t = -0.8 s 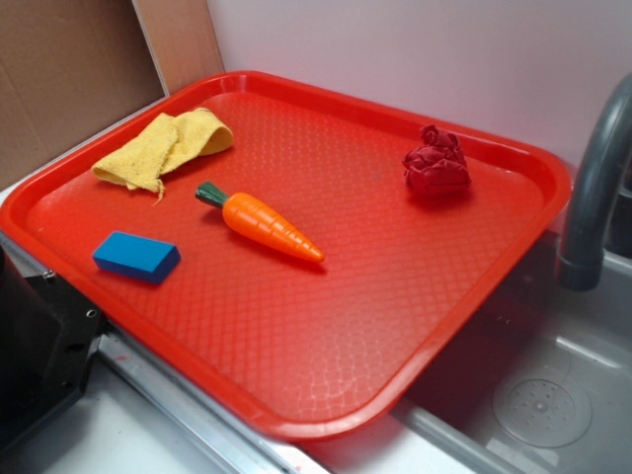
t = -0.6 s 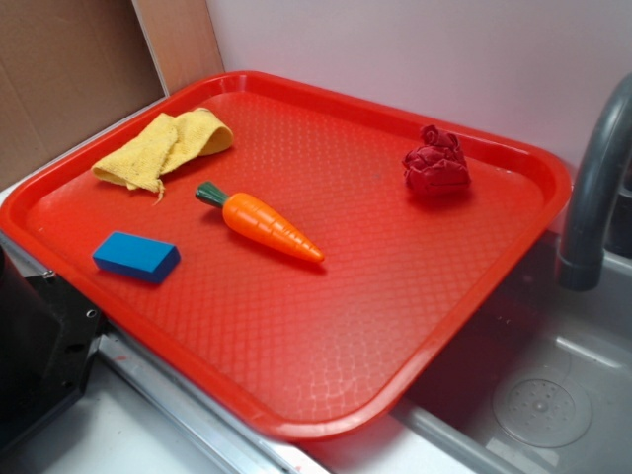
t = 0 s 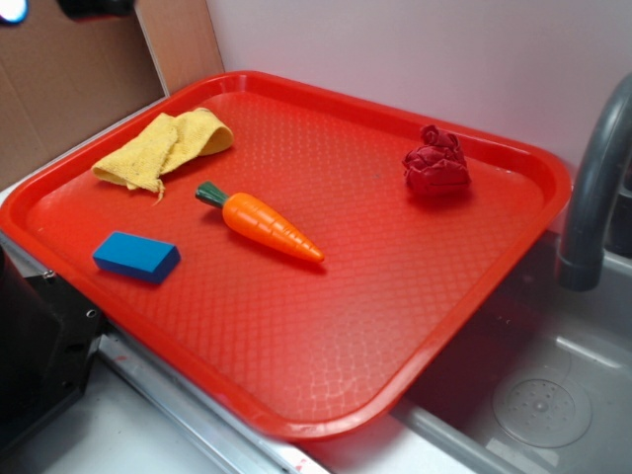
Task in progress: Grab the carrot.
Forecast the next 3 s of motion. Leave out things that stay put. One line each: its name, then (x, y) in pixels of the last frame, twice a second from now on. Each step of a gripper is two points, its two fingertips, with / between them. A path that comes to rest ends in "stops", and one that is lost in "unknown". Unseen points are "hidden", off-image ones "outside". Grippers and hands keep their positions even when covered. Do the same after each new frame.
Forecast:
orange toy carrot: (260, 223) (260, 223) (260, 223) (260, 223) (252, 218) (241, 193) (234, 132)
robot's right gripper: (18, 21)/(101, 15) (113, 128)/(202, 84) (198, 192)/(270, 145) (230, 240)/(302, 200) (242, 256)/(295, 229) (235, 222)/(290, 208) (216, 112)/(268, 112)

